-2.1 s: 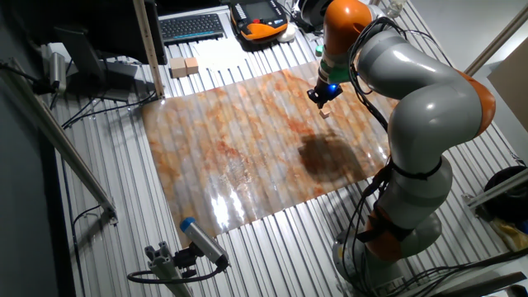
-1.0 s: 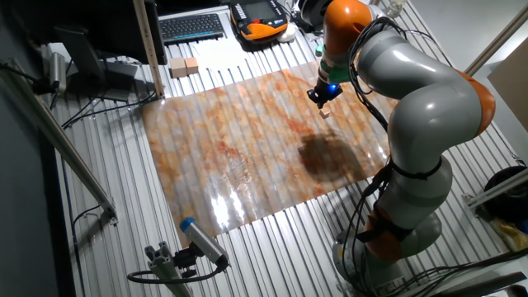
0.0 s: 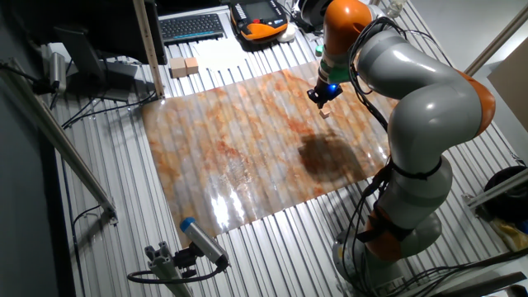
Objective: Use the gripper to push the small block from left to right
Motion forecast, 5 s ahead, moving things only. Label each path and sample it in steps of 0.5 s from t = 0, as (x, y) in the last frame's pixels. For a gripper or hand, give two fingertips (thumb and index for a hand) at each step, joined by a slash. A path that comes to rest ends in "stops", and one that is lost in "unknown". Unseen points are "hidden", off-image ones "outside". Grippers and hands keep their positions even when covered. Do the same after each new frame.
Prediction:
human hand: outside (172, 12)/(175, 13) (177, 9)/(180, 12) (184, 8)/(187, 11) outside outside outside outside outside outside outside

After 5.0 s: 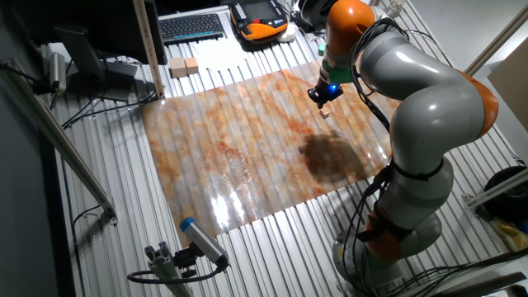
gripper: (318, 106)/(318, 106) (318, 106)/(318, 106) (318, 106)/(318, 106) (318, 106)/(318, 106) (319, 106)/(319, 106) (325, 102)/(325, 102) (327, 102)/(327, 102) (327, 102)/(327, 102) (328, 101)/(328, 101) (333, 94)/(333, 94) (341, 95)/(341, 95)

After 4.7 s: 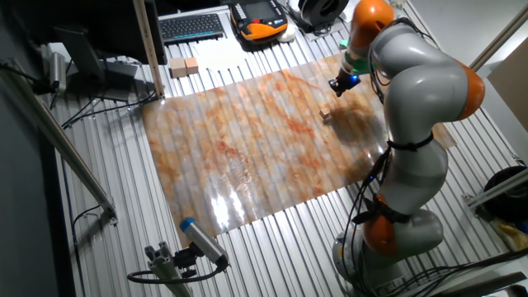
gripper: (336, 95)/(336, 95) (340, 95)/(340, 95) (338, 96)/(338, 96) (334, 98)/(334, 98) (334, 99)/(334, 99) (334, 99)/(334, 99) (334, 99)/(334, 99) (332, 98)/(332, 98) (330, 104)/(330, 104) (327, 106)/(327, 106) (326, 108)/(326, 108)

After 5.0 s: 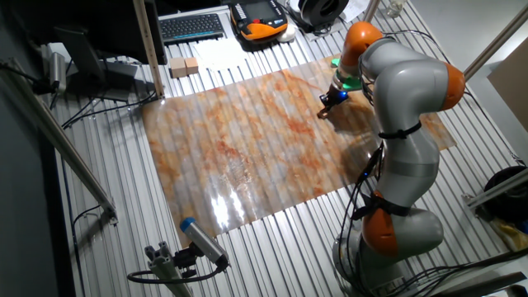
small wooden block: (323, 113) (321, 114) (320, 114) (320, 115) (320, 115) (319, 116) (317, 117) (315, 117) (311, 118) (307, 119) (303, 120)
gripper: (326, 108)/(326, 108) (324, 109)/(324, 109) (325, 109)/(325, 109) (325, 110)/(325, 110) (324, 111)/(324, 111) (323, 113)/(323, 113) (320, 115)/(320, 115) (318, 114)/(318, 114) (315, 116)/(315, 116) (311, 116)/(311, 116) (308, 117)/(308, 117)

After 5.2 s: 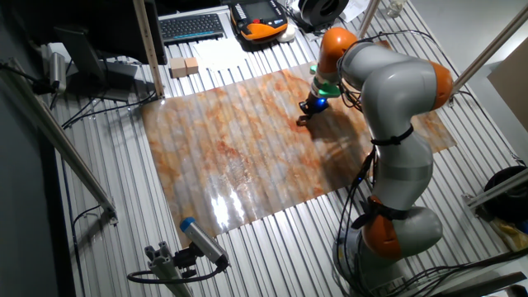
small wooden block: (302, 120) (297, 122) (292, 123) (287, 125) (283, 126) (279, 127) (277, 127) (276, 128) stops
gripper: (307, 117)/(307, 117) (302, 119)/(302, 119) (298, 121)/(298, 121) (293, 122)/(293, 122) (289, 124)/(289, 124) (284, 126)/(284, 126) (282, 127)/(282, 127) stops

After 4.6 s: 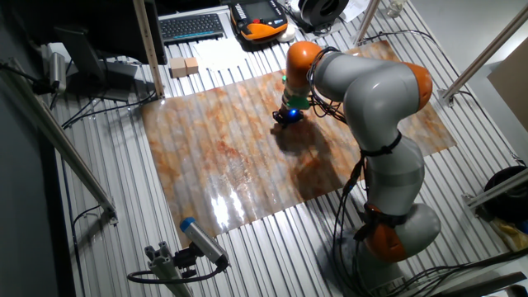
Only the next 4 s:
small wooden block: (276, 128) (271, 128) (266, 129) (261, 130) (256, 131) stops
gripper: (283, 126)/(283, 126) (279, 125)/(279, 125) (273, 127)/(273, 127) (268, 129)/(268, 129) (263, 130)/(263, 130) (260, 130)/(260, 130) (259, 132)/(259, 132) (268, 124)/(268, 124) (281, 120)/(281, 120)

